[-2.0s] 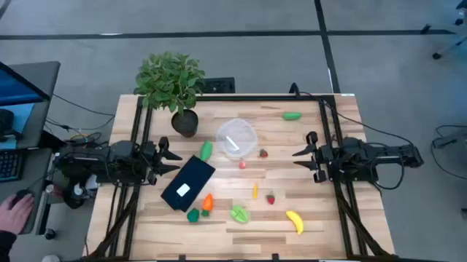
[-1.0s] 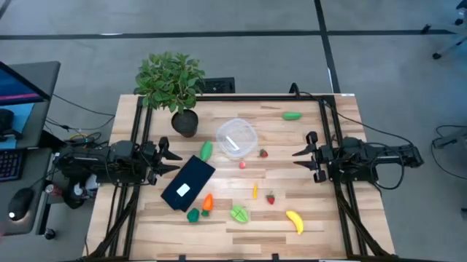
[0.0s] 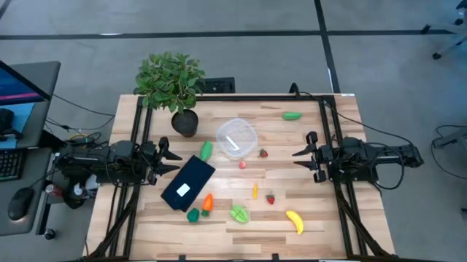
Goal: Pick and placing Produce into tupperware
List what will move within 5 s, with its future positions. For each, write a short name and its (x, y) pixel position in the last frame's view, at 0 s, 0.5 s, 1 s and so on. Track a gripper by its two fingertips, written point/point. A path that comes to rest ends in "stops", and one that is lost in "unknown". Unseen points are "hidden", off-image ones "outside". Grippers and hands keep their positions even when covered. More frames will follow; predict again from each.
robot's left gripper: (182, 160)/(180, 167) (182, 160)/(180, 167) (182, 159)/(180, 165) (182, 152)/(181, 156) (182, 150)/(181, 153) (182, 149)/(181, 151) (182, 148)/(182, 151) (182, 145)/(181, 148) (181, 144)/(181, 147) stops
robot's right gripper: (293, 162)/(292, 156) (293, 162)/(292, 156) (293, 162)/(292, 156) (293, 162)/(292, 156) (297, 157)/(295, 153) (299, 151)/(296, 150) (298, 151)/(295, 151) (320, 129)/(316, 124) (329, 105)/(333, 101) (339, 128)/(341, 124) (324, 136)/(327, 132)

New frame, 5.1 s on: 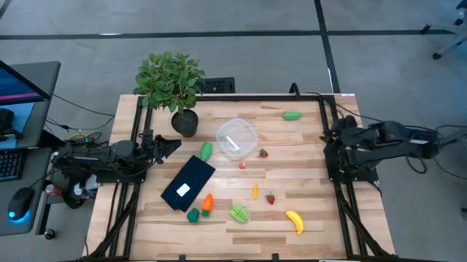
robot's right gripper: (319, 137)/(322, 133) (315, 116)/(319, 114) (308, 103)/(312, 102) (306, 91)/(310, 89) (295, 97)/(297, 93) (291, 111)/(292, 106) (289, 113)/(290, 103) (288, 118)/(289, 108) (290, 120)/(292, 110) (290, 122)/(292, 112) (290, 124)/(292, 115)

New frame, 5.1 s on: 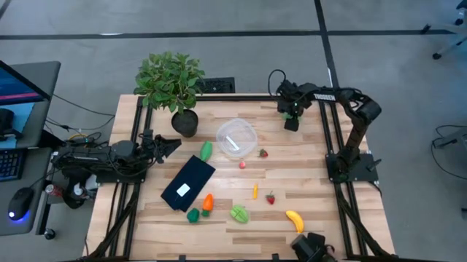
green toy cucumber: (292, 116) (292, 115) (293, 115) (293, 118) (292, 123) (291, 127) (286, 124) (272, 120) (256, 120) (239, 130) (236, 133)
robot's right gripper: (290, 122)/(292, 113) (290, 119)/(292, 112) (290, 119)/(292, 114) (290, 121)/(292, 117) (289, 127)/(291, 123) (286, 132)/(288, 129) (282, 128)/(284, 124) (269, 118)/(270, 115) (255, 125)/(254, 121) (238, 134)/(237, 129) (234, 137)/(234, 132)

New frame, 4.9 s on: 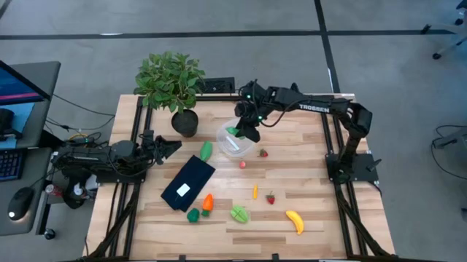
robot's left gripper: (181, 142)/(182, 145) (181, 142)/(182, 145) (181, 141)/(182, 144) (181, 141)/(182, 144) (181, 141)/(182, 144) (181, 141)/(182, 144) (182, 144)/(182, 148) (183, 151)/(183, 156) (189, 160)/(188, 164) (196, 161)/(198, 166) (201, 155)/(206, 161)
robot's right gripper: (235, 137)/(235, 131) (236, 135)/(237, 130) (237, 128)/(239, 123) (236, 137)/(238, 132) (237, 134)/(240, 129) (237, 133)/(240, 126) (253, 136)/(254, 127) (276, 144)/(278, 135) (295, 142)/(299, 134) (307, 144)/(312, 136) (312, 145)/(317, 137)

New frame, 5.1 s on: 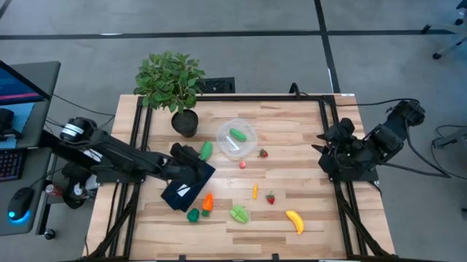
robot's left gripper: (201, 154)/(206, 159) (206, 154)/(211, 158) (208, 157)/(213, 161) (206, 152)/(211, 155) (207, 151)/(213, 154) (204, 150)/(213, 154) (200, 145)/(210, 150) stops

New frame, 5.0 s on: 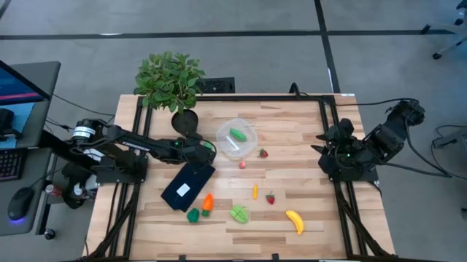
light green toy gourd: (207, 151) (210, 151) (212, 150) (212, 150) (212, 150) (212, 150) (212, 150) (212, 153) (210, 156) (211, 160) (214, 160)
robot's left gripper: (202, 145)/(212, 149) (204, 152)/(214, 156) (207, 152)/(216, 157) (207, 151)/(216, 156) (207, 151)/(216, 156) (208, 151)/(215, 155) (208, 154)/(216, 158) (206, 154)/(214, 158) (205, 159)/(212, 163) (206, 163)/(212, 168) (209, 162)/(215, 167)

